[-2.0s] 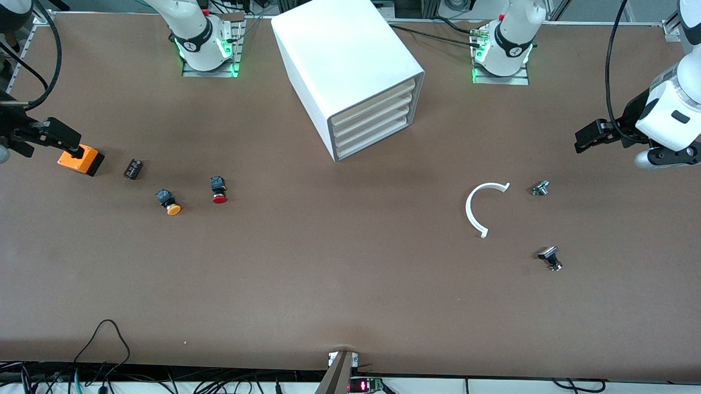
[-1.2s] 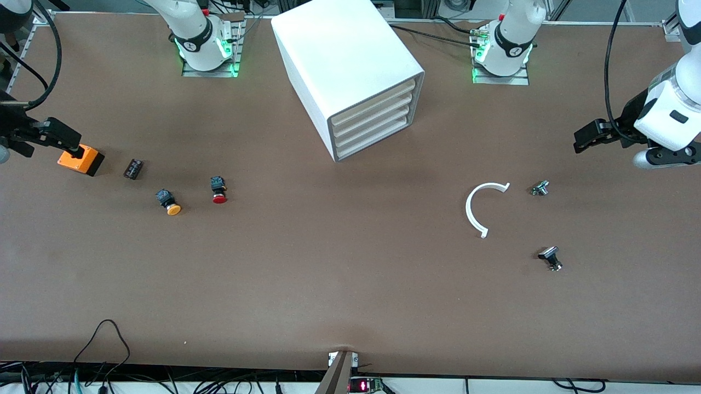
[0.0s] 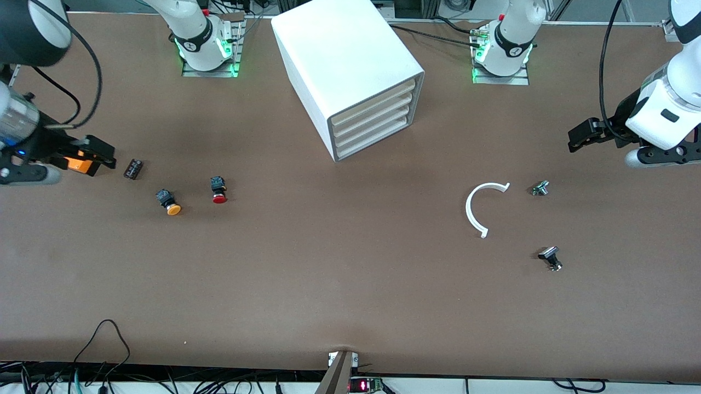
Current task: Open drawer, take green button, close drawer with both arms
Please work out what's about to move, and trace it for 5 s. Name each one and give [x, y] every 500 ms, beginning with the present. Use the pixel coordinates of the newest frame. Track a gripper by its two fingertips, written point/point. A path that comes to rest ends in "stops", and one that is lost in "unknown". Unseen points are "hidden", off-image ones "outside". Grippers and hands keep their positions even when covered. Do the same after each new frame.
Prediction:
white drawer: [354, 103] [354, 103] [354, 103] [354, 103] [354, 103] [354, 103] [354, 103] [357, 108] [362, 113] [377, 134] [392, 158]
green push button: hidden hidden hidden hidden hidden hidden hidden hidden hidden [388, 143] [396, 159]
robot's left gripper: [571, 148]/[614, 144] [557, 161]/[598, 157] [531, 172]/[569, 170] [479, 170]/[506, 174] [437, 158]/[454, 165] [396, 134]/[411, 144] [386, 121]/[398, 131] [380, 116]/[387, 122] [382, 123]/[386, 126] [410, 158]/[412, 160] [425, 185]/[433, 189]
robot's right gripper: [70, 166]/[113, 165] [105, 178]/[145, 175] [142, 194]/[180, 189] [160, 212]/[194, 206] [150, 221]/[183, 213] [148, 223]/[180, 216] [149, 223]/[181, 215] [169, 229]/[200, 220] [198, 240]/[230, 226] [199, 239]/[233, 223] [247, 222]/[279, 200]

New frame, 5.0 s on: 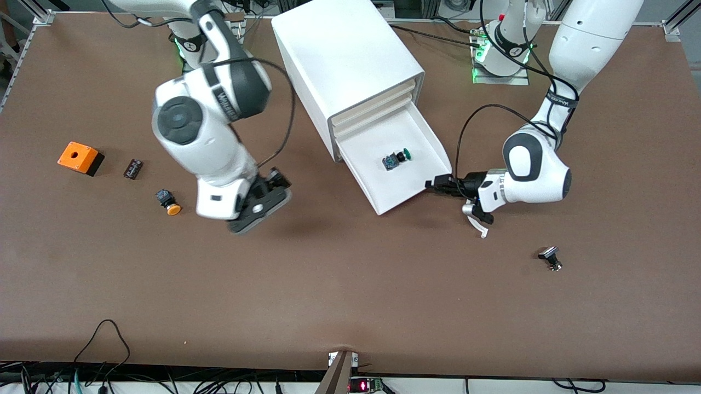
green push button: [396, 159] [396, 159] [396, 159] [396, 159] [396, 159] [396, 159] [396, 159] [397, 159] [401, 159] [401, 162] [375, 181]
robot's left gripper: [425, 185]/[433, 189] [479, 205]/[501, 219] [566, 192]/[599, 211] [627, 156]/[671, 174] [617, 150]/[665, 161] [628, 147]/[677, 156] [626, 147]/[675, 157] [626, 150]/[675, 159] [629, 150]/[678, 159] [627, 154]/[676, 163] [619, 156]/[667, 166]
robot's right gripper: [247, 222]/[279, 200] [320, 195]/[340, 166] [367, 179]/[374, 147] [383, 176]/[378, 147] [392, 176]/[383, 150] [392, 175]/[382, 150] [392, 175]/[382, 151] [394, 173]/[386, 154] [394, 170]/[389, 160] [396, 170]/[394, 159] [365, 190]/[367, 177]

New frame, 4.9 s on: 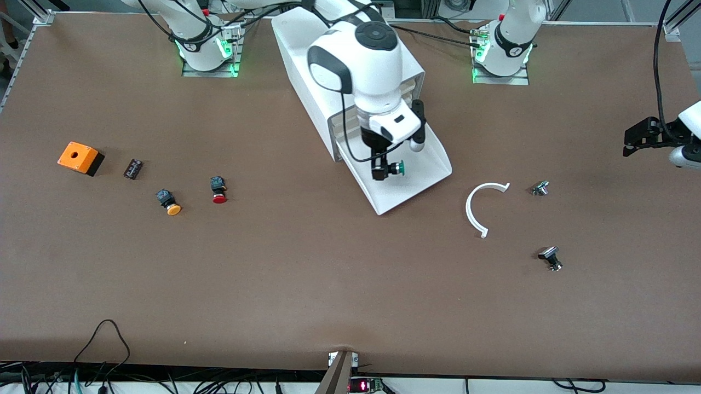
white drawer: [392, 158] [392, 158] [392, 158] [392, 158] [392, 158] [392, 158] [391, 157] [388, 152] [385, 148] [376, 134] [361, 113]
green push button: [390, 169] [337, 212] [293, 224] [250, 236] [217, 242] stops
robot's left gripper: [625, 153]/[674, 163] [603, 163]/[645, 173] [564, 179]/[600, 186] [503, 194]/[535, 191] [462, 199]/[491, 193] [435, 206]/[461, 197] [420, 203]/[445, 194] [416, 199]/[441, 190] [415, 198]/[440, 189] [400, 177]/[425, 167] [384, 147]/[411, 141]
robot's right gripper: [378, 181]/[379, 168] [321, 219]/[329, 205] [270, 237]/[282, 226] [223, 241]/[235, 232] [203, 243]/[213, 233] [197, 249]/[216, 226] [198, 245]/[224, 221] [193, 227]/[223, 211] [146, 205]/[180, 196] [88, 188]/[129, 175] [60, 155]/[104, 150]

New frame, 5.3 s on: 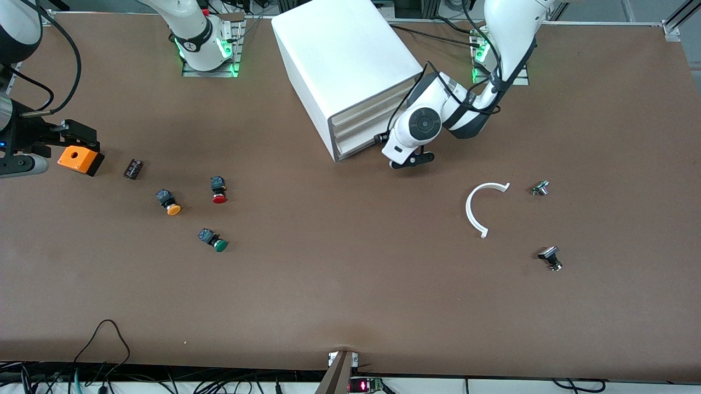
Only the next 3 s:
robot's left gripper: [382, 139]/[409, 133] [382, 142]/[408, 136] [443, 207]/[467, 192] [537, 182]/[571, 177] [605, 144]/[649, 144] [584, 145]/[628, 147] [583, 143]/[627, 146]
robot's right gripper: [51, 153]/[96, 148] [23, 145]/[72, 143] [26, 144]/[74, 143] [39, 149]/[86, 149] stops

